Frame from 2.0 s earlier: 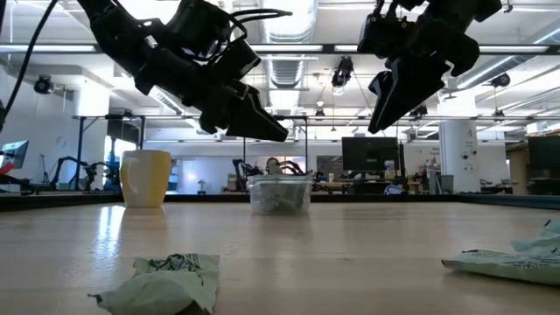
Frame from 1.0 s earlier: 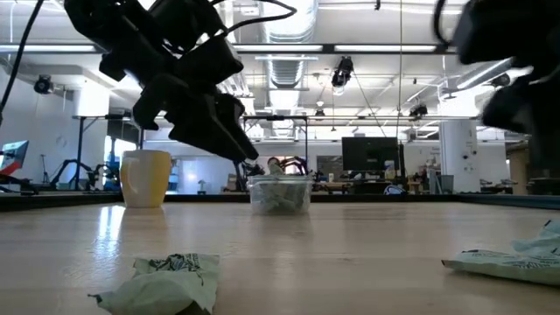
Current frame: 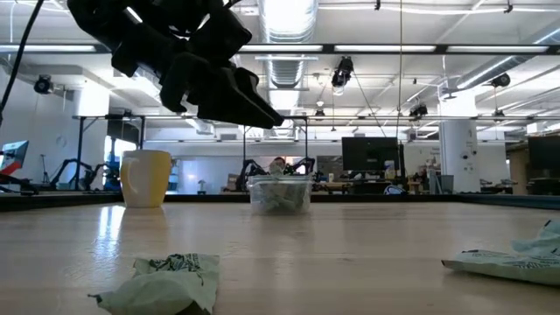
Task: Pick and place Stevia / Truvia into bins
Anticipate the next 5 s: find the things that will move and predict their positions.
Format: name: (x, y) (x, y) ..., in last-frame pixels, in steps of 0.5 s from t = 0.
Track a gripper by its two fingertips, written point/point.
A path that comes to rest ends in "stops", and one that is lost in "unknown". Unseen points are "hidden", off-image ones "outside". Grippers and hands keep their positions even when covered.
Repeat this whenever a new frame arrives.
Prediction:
small crumpled green sweetener packet: hidden hidden (465, 143) (405, 141) (346, 139) (295, 142) (281, 163) (275, 171) stops
wrinkled green sweetener packet: (163, 284) (163, 284) (163, 284) (163, 284) (163, 284) (163, 284) (163, 284) (163, 284) (166, 284) (173, 283) (194, 258)
robot's left gripper: (280, 123)/(273, 125) (279, 126)/(272, 129) (275, 133)/(268, 136) (251, 161)/(243, 162) (217, 190)/(206, 188) (212, 194)/(201, 192) (214, 193)/(203, 191) (220, 137)/(190, 122) (228, 173)/(163, 155) (239, 258)/(140, 269) (221, 275)/(201, 279)
robot's right gripper: outside outside (463, 142)/(462, 142) (354, 137)/(354, 137) (303, 140)/(303, 140) (291, 141)/(291, 141) (287, 147)/(287, 143) (342, 146)/(339, 145) (346, 138)/(343, 139) (353, 141)/(349, 142) (353, 141)/(349, 143)

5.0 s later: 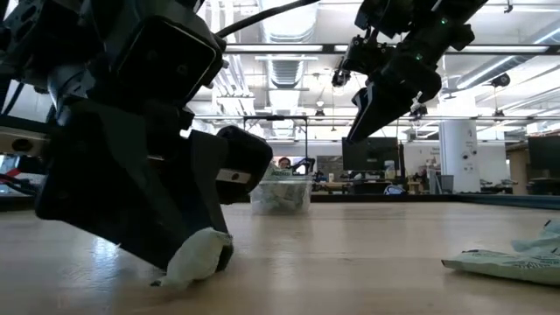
wrinkled green sweetener packet: (194, 258) (267, 150) (286, 154) (284, 172) (284, 179) stops
pale green sweetener packet: (555, 230) (555, 230) (555, 230) (555, 230) (555, 230) (555, 230) (555, 230) (555, 230) (555, 230) (555, 230) (545, 224)
robot's left gripper: (221, 275)/(201, 279) (273, 151)/(272, 152) (282, 149)/(282, 149) (272, 171)/(272, 172) (275, 185)/(275, 185) (285, 174)/(285, 175) (285, 152)/(287, 158) (263, 121)/(254, 115) (238, 122)/(211, 116) (246, 116)/(222, 109) (247, 113)/(224, 107)
robot's right gripper: (353, 141)/(349, 143) (359, 146)/(355, 147) (363, 148)/(359, 149) (363, 148)/(359, 149) (362, 148)/(358, 149) (362, 148)/(358, 149) (363, 148)/(359, 149) (376, 143)/(371, 148) (499, 136)/(478, 149) outside/(544, 179) outside

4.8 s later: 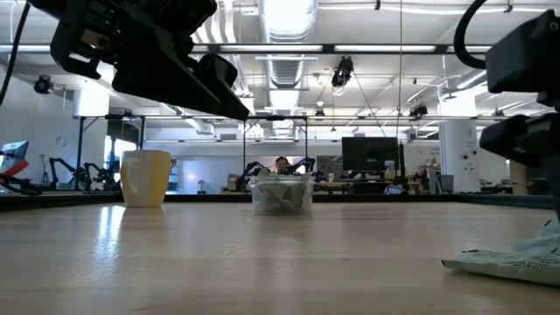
pale green sweetener packet: (555, 230) (530, 214) (361, 130) (300, 143) (295, 174) (297, 176) (297, 176) hidden hidden hidden (297, 176)
flat green sweetener packet: (509, 266) (509, 266) (509, 266) (509, 266) (509, 266) (509, 266) (509, 266) (509, 266) (512, 267) (479, 241) (422, 195)
robot's left gripper: (245, 116)/(221, 110) (248, 113)/(224, 106) (248, 116)/(225, 110) (238, 131)/(214, 127) (238, 136)/(218, 132) (275, 119)/(251, 112) (399, 181)/(371, 179) (466, 213)/(445, 219) (486, 255)/(469, 272) (480, 268)/(478, 271) (391, 202)/(390, 202)
robot's right gripper: outside (525, 219)/(518, 218) (371, 121)/(371, 121) (304, 137)/(304, 137) (291, 147)/(291, 147) (330, 132)/(330, 132) (437, 140)/(434, 144) (478, 150)/(472, 156) stops

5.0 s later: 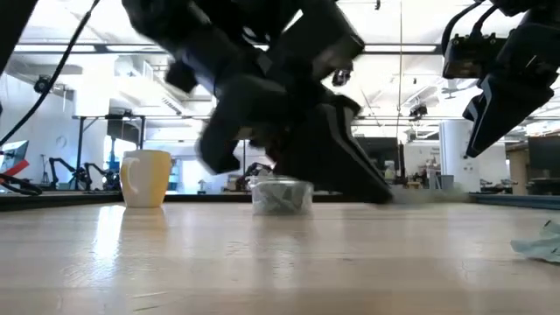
flat green sweetener packet: (422, 195) (295, 133) (287, 162) (286, 174) stops
creased green sweetener packet: (544, 244) (544, 244) (544, 244) (544, 244) (552, 251) (556, 251) (449, 201) (304, 139) (287, 139) (285, 151) (284, 170)
robot's left gripper: (391, 202)/(390, 202) (283, 132)/(284, 133) (276, 151)/(278, 158) (265, 154)/(267, 171) (262, 136)/(266, 151) (260, 133)/(264, 147) (244, 133)/(246, 148) (202, 120)/(199, 131) (164, 112)/(153, 117) (145, 64)/(129, 57) (132, 68)/(111, 61)
robot's right gripper: (477, 150)/(472, 155) (476, 150)/(470, 155) (472, 148)/(466, 153) (497, 111)/(470, 128) outside/(514, 231) outside (427, 210)/(427, 210) (298, 134)/(298, 134) (284, 136)/(284, 136) (277, 155)/(277, 155) (281, 161)/(281, 160)

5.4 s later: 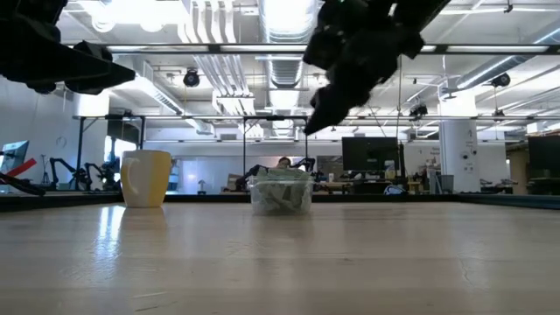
green sweetener packet: hidden hidden hidden hidden hidden (361, 94) (319, 119) (288, 147) (283, 164) (280, 175) (281, 180)
robot's left gripper: (131, 72)/(110, 65) (134, 58)/(113, 55) (136, 42)/(117, 38) (140, 30)/(123, 26) (140, 30)/(123, 26) (141, 31)/(124, 27) (143, 43)/(125, 40) (145, 53)/(128, 52) (145, 59)/(129, 59) (145, 59)/(129, 59) (144, 64)/(128, 65)
robot's right gripper: (308, 126)/(303, 133) (520, 150)/(490, 170) outside outside outside (445, 144)/(444, 144) (302, 124)/(302, 124) (278, 150)/(278, 150) (272, 133)/(275, 133) (280, 186)/(280, 183) (278, 192)/(278, 190)

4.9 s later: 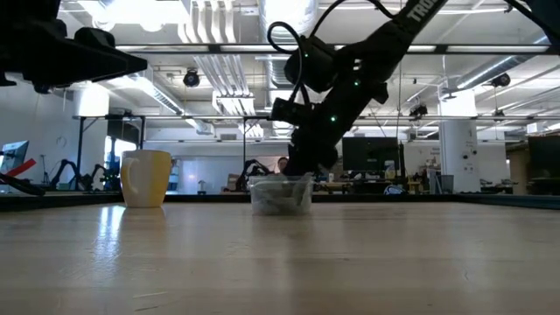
robot's left gripper: (145, 62)/(128, 62) (144, 65)/(128, 65) (150, 63)/(152, 61) (167, 40)/(168, 33) (176, 63)/(176, 58) (146, 72)/(143, 68) (148, 87)/(144, 83) (148, 85)/(142, 81) (147, 91)/(141, 87) stops
robot's right gripper: (277, 192)/(277, 190) (272, 174)/(275, 172) (277, 130)/(278, 133) (301, 58)/(296, 64) (341, 37)/(336, 44) (384, 26)/(377, 34) (392, 31)/(383, 41) (405, 48)/(393, 57) (419, 51)/(406, 60) (434, 37)/(418, 47) (440, 34)/(427, 44)

